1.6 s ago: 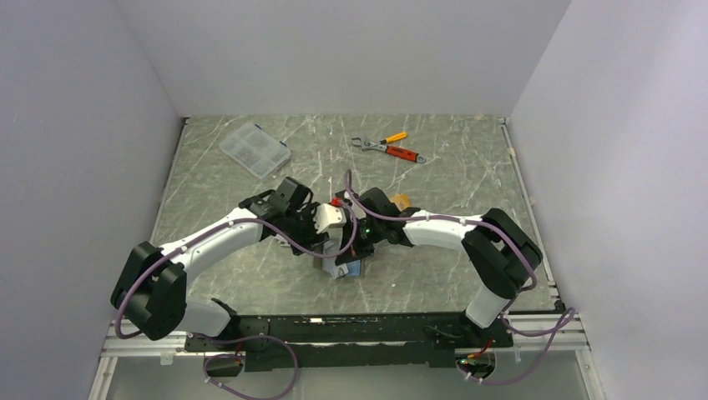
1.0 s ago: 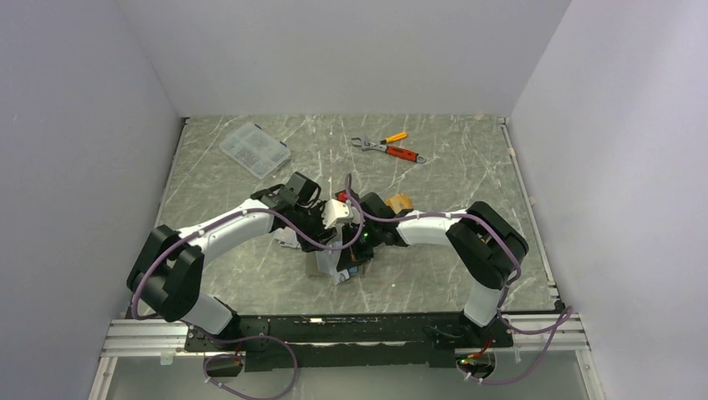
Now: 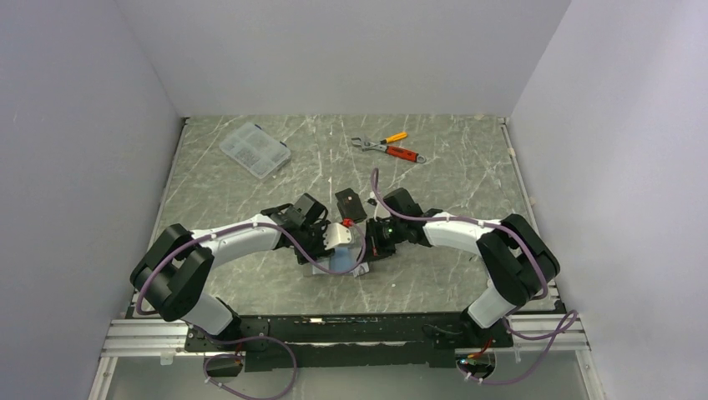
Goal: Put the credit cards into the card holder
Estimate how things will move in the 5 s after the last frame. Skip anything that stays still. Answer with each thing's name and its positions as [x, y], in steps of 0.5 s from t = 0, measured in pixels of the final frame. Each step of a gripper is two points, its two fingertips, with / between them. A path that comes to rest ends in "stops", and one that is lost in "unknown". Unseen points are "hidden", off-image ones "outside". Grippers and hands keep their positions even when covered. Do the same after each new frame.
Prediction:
robot's right gripper: [358, 260]/[359, 260] [362, 265]/[362, 265] [364, 267]/[364, 267] [366, 267]/[366, 267] [365, 268]/[366, 268] [366, 264]/[366, 264] [366, 266]/[366, 266] [364, 266]/[364, 266] [358, 263]/[358, 263] [344, 256]/[344, 256] [341, 257]/[341, 257]

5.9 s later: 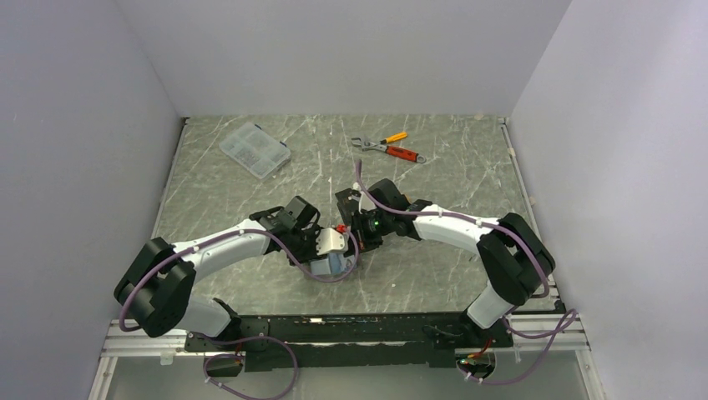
silver credit card: [348, 261] [355, 262] [363, 264] [368, 266] [368, 265] [368, 270] [367, 271] [365, 269] [358, 266] [345, 265] [341, 266]
robot's right gripper: [345, 254]/[345, 254] [353, 248]/[353, 248] [359, 257]/[360, 257] [366, 260]/[366, 260] [366, 258]/[366, 258] [365, 265]/[366, 265] [364, 266]/[364, 266] [362, 264]/[362, 264] [354, 260]/[354, 260] [340, 259]/[341, 259] [337, 261]/[337, 261]

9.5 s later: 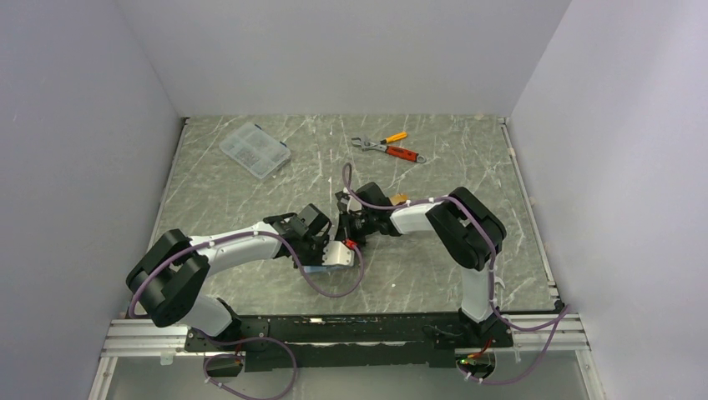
robot's left gripper: [313, 258]/[313, 262] [302, 255]/[302, 260] [297, 257]/[297, 261] [297, 257]/[297, 261] [297, 257]/[297, 261] [297, 257]/[297, 261] [297, 257]/[297, 260] [297, 257]/[297, 260] [303, 259]/[302, 261] stops

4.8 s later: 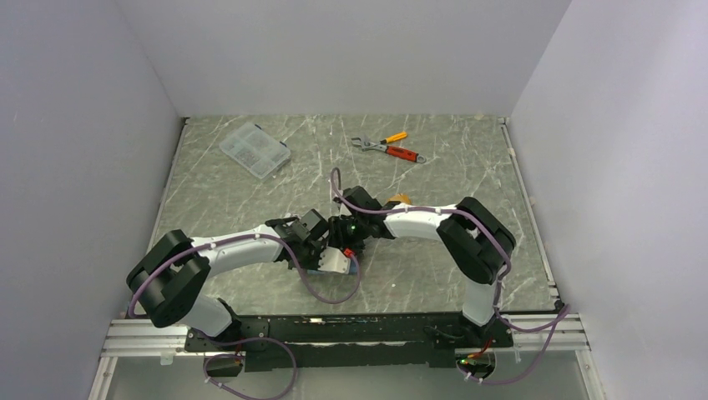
grey card holder with blue sleeves: [331, 259] [331, 259] [331, 259] [331, 259] [347, 262] stops
robot's left gripper: [305, 258]/[304, 261] [304, 258]/[304, 261] [304, 258]/[304, 260] [304, 258]/[304, 260] [298, 259]/[296, 265] [298, 188]/[303, 221] [297, 150]/[314, 179] [308, 182]/[329, 196] [324, 199]/[345, 210] [323, 191]/[342, 207] [325, 193]/[343, 209]
robot's right gripper: [327, 258]/[336, 258] [343, 256]/[343, 256] [334, 255]/[334, 255] [327, 256]/[328, 256] [339, 259]/[343, 259] [349, 195]/[362, 197] [353, 196]/[369, 197] [355, 195]/[370, 196] [355, 203]/[369, 204] stops

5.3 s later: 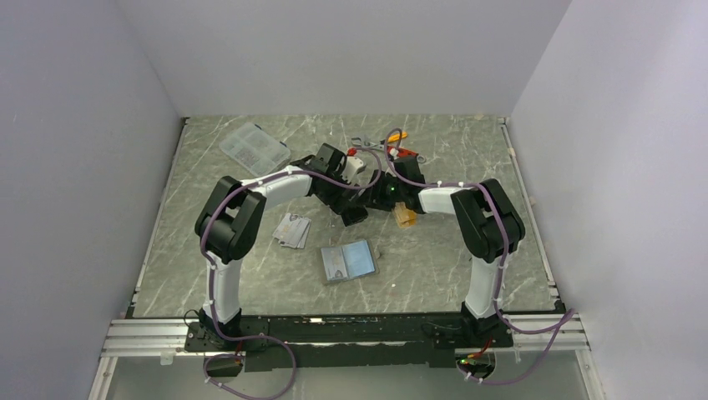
robot's left gripper: [327, 194]/[345, 210] [329, 189]/[345, 204] [328, 190]/[344, 205] [332, 191]/[347, 207] [335, 190]/[349, 207] [333, 194]/[347, 211] [335, 206]/[348, 225] [342, 207]/[352, 225] stops

